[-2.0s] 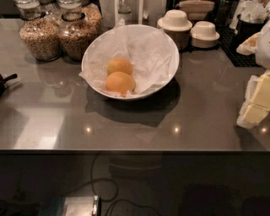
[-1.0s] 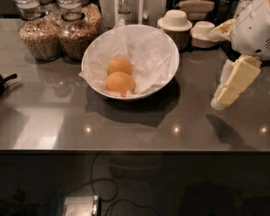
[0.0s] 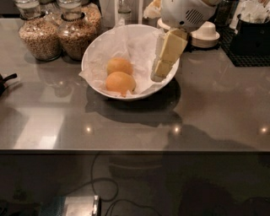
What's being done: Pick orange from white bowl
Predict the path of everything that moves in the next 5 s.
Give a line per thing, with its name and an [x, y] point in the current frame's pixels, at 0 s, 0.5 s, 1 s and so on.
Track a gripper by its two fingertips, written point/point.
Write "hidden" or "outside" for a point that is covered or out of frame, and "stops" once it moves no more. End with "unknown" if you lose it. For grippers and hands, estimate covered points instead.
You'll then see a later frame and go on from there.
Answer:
robot gripper with yellow fingers: [156, 78]/[146, 15] [131, 79]/[121, 20] [121, 79]/[115, 23] [115, 80]/[118, 28] [105, 81]/[120, 38] [102, 79]/[120, 37] [103, 81]/[122, 40] [111, 85]/[132, 46] [114, 87]/[135, 49] stops

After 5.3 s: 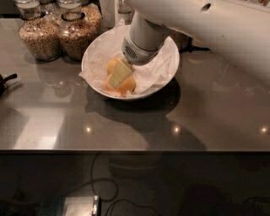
large orange: [121, 84] [121, 84] [121, 84] [121, 84] [122, 84] [123, 83] [131, 75] [139, 62] [141, 46] [141, 51] [153, 64]
small orange: [120, 69] [120, 69] [120, 69] [120, 69] [121, 69] [123, 69] [123, 70] [124, 72] [123, 76] stops
robot gripper with yellow fingers: [112, 86]/[133, 51] [111, 86]/[132, 53] [111, 87]/[132, 57] [109, 90]/[136, 66] [110, 92]/[138, 75] [111, 93]/[136, 77] [119, 85]/[139, 69] [128, 69]/[144, 55] [132, 56]/[144, 40] [133, 70]/[144, 40] [145, 88]/[152, 49]

